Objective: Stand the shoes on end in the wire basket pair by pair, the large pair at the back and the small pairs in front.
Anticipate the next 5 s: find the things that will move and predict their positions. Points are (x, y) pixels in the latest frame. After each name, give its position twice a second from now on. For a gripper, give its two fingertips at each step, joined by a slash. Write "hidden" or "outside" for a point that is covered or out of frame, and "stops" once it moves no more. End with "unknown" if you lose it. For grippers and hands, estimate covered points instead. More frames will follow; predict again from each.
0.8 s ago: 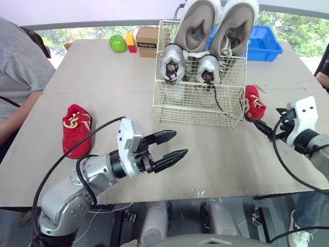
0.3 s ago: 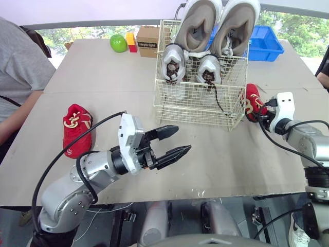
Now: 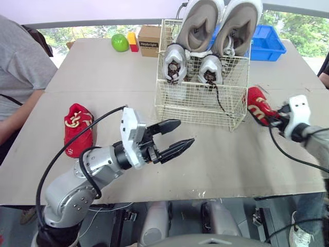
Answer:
small red shoe: (261, 107) (227, 138) (211, 135) (208, 109) (209, 86) (210, 80) (218, 72) (218, 77) (215, 93) (217, 97) (217, 97)
left gripper: (181, 121)/(195, 139) (196, 126)/(204, 145) (201, 117)/(205, 132) (198, 99)/(200, 107) (198, 80)/(200, 82) (193, 79)/(197, 84) (176, 89)/(189, 101) (164, 116)/(175, 130) (162, 120)/(173, 135) (163, 122)/(174, 137) (103, 123)/(119, 125)
right gripper: (271, 113)/(265, 117) (245, 131)/(250, 139) (240, 131)/(245, 144) (250, 121)/(248, 138) (244, 107)/(237, 123) (217, 82)/(215, 86) (227, 75)/(224, 80) (230, 77)/(226, 84) (226, 94)/(222, 99) (237, 98)/(226, 107) (210, 106)/(203, 137)

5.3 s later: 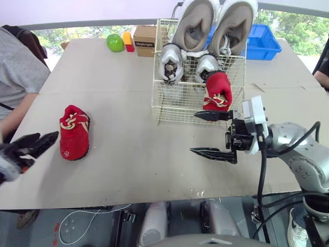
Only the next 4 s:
small red shoe: (76, 132) (75, 132) (83, 120) (142, 73) (168, 61) (170, 73) (171, 88) (171, 94) (168, 95)
left gripper: (40, 134)/(59, 132) (74, 130)/(77, 132) (78, 118)/(80, 120) (127, 70)/(135, 79) (150, 57)/(159, 70) (155, 69)/(163, 84) (156, 84)/(167, 100) (152, 100)/(169, 114) (146, 134)/(159, 151)
right gripper: (194, 114)/(190, 149) (190, 118)/(182, 155) (198, 120)/(188, 154) (216, 111)/(202, 142) (227, 109)/(210, 137) (232, 112)/(213, 138) (232, 114)/(214, 141) (232, 117)/(215, 143) (256, 133)/(241, 155)

